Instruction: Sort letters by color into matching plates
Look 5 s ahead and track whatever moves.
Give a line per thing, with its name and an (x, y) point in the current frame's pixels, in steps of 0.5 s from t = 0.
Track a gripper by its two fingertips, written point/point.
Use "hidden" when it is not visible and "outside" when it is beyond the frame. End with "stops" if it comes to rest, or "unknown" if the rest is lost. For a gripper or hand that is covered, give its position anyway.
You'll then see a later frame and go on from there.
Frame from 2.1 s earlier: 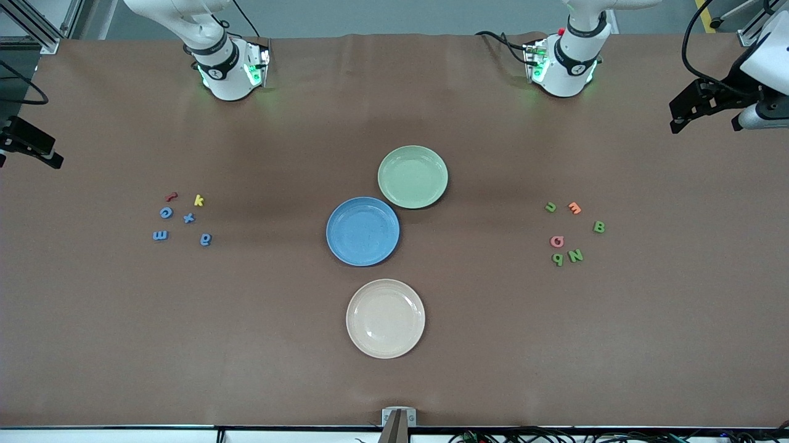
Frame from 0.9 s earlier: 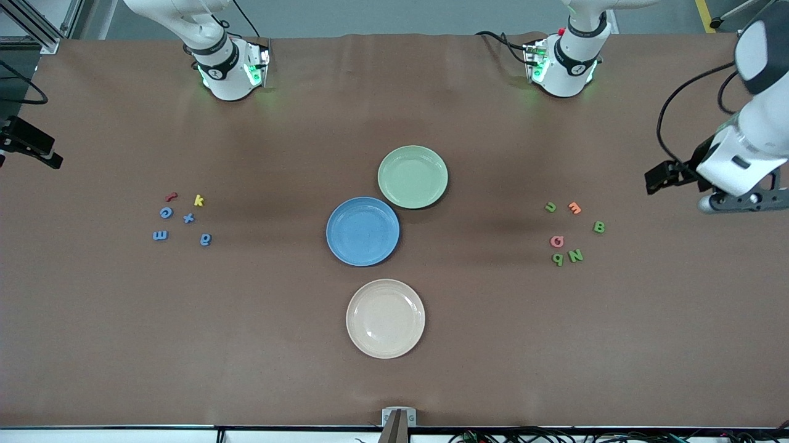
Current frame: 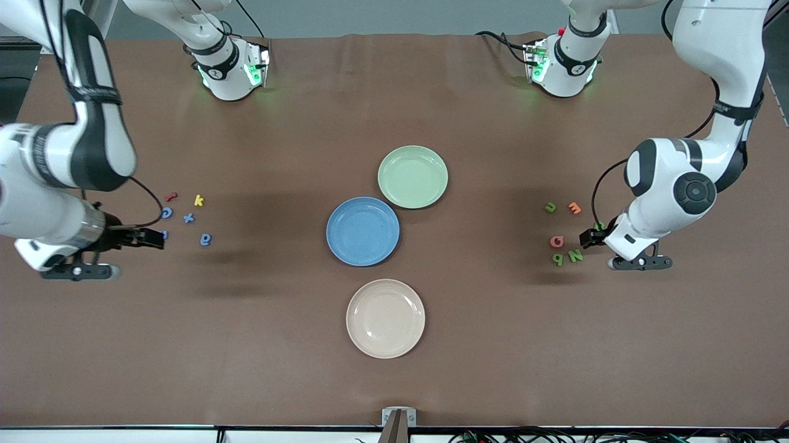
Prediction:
green letter N: (576, 256) (576, 256) hidden hidden hidden hidden hidden hidden hidden (414, 178) (414, 178)
robot's left gripper: (586, 247)/(617, 246) (575, 258)/(602, 256) (571, 261)/(594, 259) (571, 260)/(591, 258) (575, 260)/(586, 259) (574, 245)/(586, 245) (501, 224)/(513, 222) (446, 204)/(457, 201) (415, 179)/(425, 174) (411, 188)/(437, 171) (497, 228)/(529, 216)
robot's right gripper: (122, 246)/(161, 245) (164, 244)/(198, 244) (176, 248)/(208, 248) (185, 243)/(216, 243) (192, 241)/(219, 241) (195, 242)/(217, 241) (201, 242)/(211, 242) (201, 242)/(210, 241) (211, 235)/(220, 234) (260, 224)/(269, 224) (322, 208)/(331, 209)

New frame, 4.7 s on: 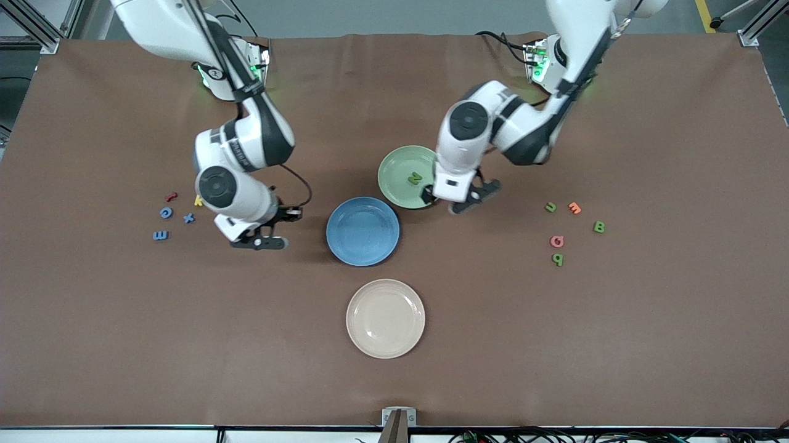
robot's left gripper: (429, 199)/(456, 183) (516, 233)/(550, 225) (542, 245)/(573, 250) (548, 255)/(569, 260) (552, 260)/(572, 264) (550, 258)/(568, 263) (555, 260)/(564, 262) (544, 254)/(554, 256) (482, 232)/(492, 230) (429, 196)/(437, 192) (408, 179)/(423, 171)
robot's right gripper: (280, 218)/(290, 219) (335, 210)/(344, 211) (356, 222)/(365, 223) (362, 221)/(370, 222) (363, 218)/(374, 220) (345, 214)/(377, 219) (280, 223)/(314, 227) (202, 236)/(234, 238) (160, 235)/(194, 238) (156, 236)/(187, 236) (160, 227)/(190, 225)

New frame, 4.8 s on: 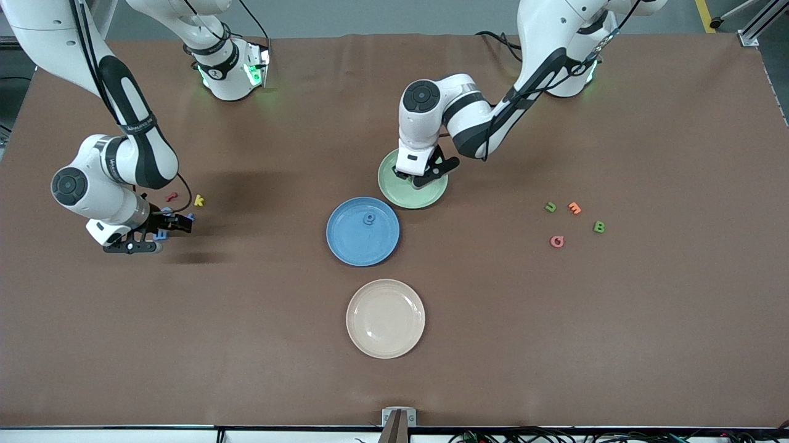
robot's left gripper: (411, 178)/(420, 173) (403, 188)/(429, 173) (459, 227)/(490, 212) (522, 235)/(553, 223) (547, 229)/(571, 211) (542, 221)/(559, 201) (542, 215)/(555, 199) stops
robot's right gripper: (158, 231)/(188, 230) (167, 223)/(196, 222) (173, 219)/(199, 218) (176, 220)/(198, 219) (179, 219)/(197, 218) (183, 219)/(195, 218) (184, 219)/(194, 219) (192, 225)/(202, 224) (204, 232)/(215, 231) (291, 225)/(302, 226) (355, 229)/(365, 231)

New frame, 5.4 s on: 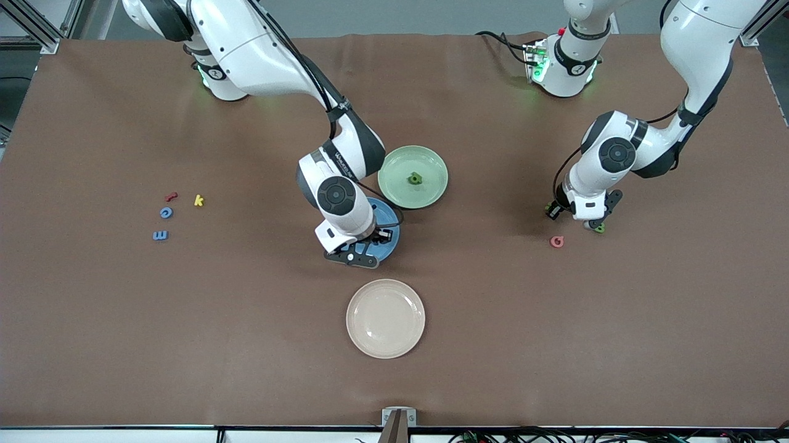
green letter u: (550, 207) hidden hidden hidden hidden hidden hidden hidden hidden hidden (427, 178)
robot's left gripper: (550, 214)/(557, 206) (550, 214)/(555, 208) (524, 214)/(529, 208) (474, 197)/(479, 190) (432, 174)/(437, 168) (419, 184)/(425, 178) (414, 183)/(419, 177) (414, 182)/(419, 176) (413, 186)/(424, 173) (415, 203)/(433, 179) (467, 217)/(488, 192)
robot's right gripper: (367, 239)/(377, 241) (374, 238)/(384, 239) (367, 237)/(390, 240) (322, 229)/(350, 233) (212, 244)/(242, 246) (125, 255)/(156, 256) (124, 253)/(157, 252) (134, 243)/(165, 240) (138, 239)/(168, 235) (143, 237)/(171, 233) (147, 237)/(170, 234)

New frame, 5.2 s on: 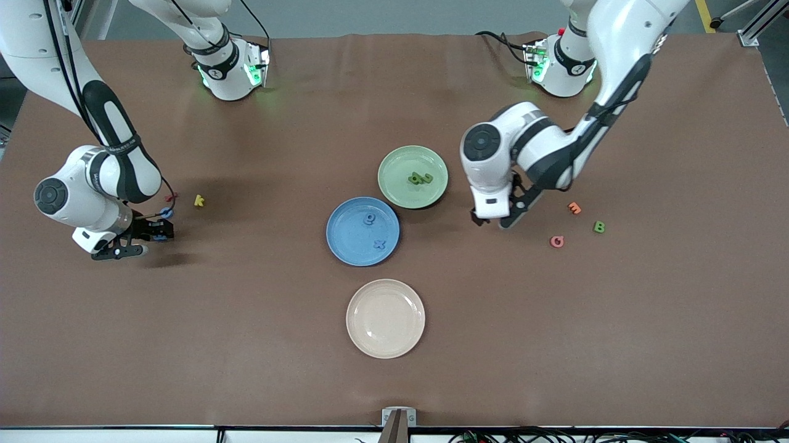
blue letter E: (160, 235) (160, 235) (160, 235) hidden hidden hidden hidden hidden (346, 226) stops
robot's left gripper: (486, 220)/(508, 196) (551, 224)/(578, 204) (594, 221)/(627, 213) (599, 222)/(628, 225) (592, 224)/(617, 230) (595, 227)/(616, 232) (596, 228)/(614, 233) (602, 231)/(612, 234) (593, 236)/(603, 238) (548, 230)/(558, 232) (477, 205)/(487, 206)
robot's right gripper: (148, 238)/(171, 235) (152, 238)/(166, 236) (155, 239)/(168, 237) (156, 245)/(170, 241) (226, 235)/(241, 235) (309, 216)/(323, 218) (340, 218)/(353, 221) (340, 224)/(353, 228) (339, 224)/(358, 229) (317, 213)/(348, 222) (252, 220)/(287, 227)

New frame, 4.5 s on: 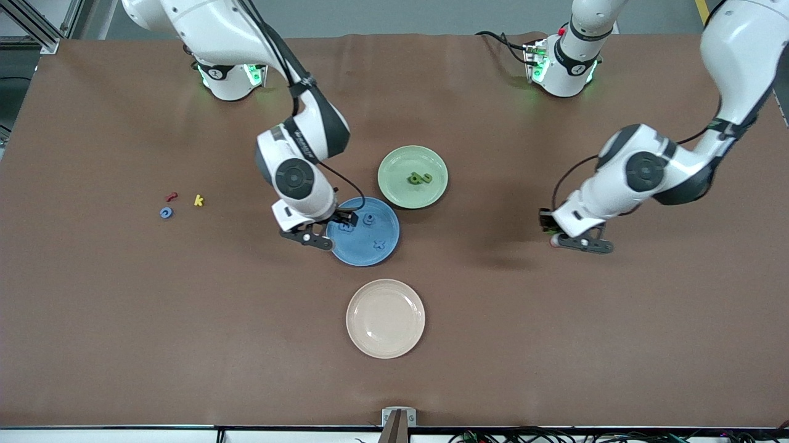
robot's left gripper: (547, 229)/(557, 231) (476, 205)/(486, 205) (436, 181)/(446, 181) (416, 171)/(425, 170) (411, 173)/(420, 172) (411, 174)/(420, 173) (413, 182)/(423, 180) (410, 182)/(423, 179) (400, 183)/(429, 175) (425, 222)/(457, 212) (503, 261)/(541, 251)
robot's right gripper: (316, 213)/(348, 222) (251, 220)/(285, 227) (176, 231)/(210, 232) (122, 234)/(156, 229) (119, 238)/(150, 226) (135, 227)/(164, 214) (140, 223)/(169, 210) (146, 219)/(174, 206) (148, 219)/(175, 207) (154, 219)/(173, 211) (159, 218)/(169, 213)

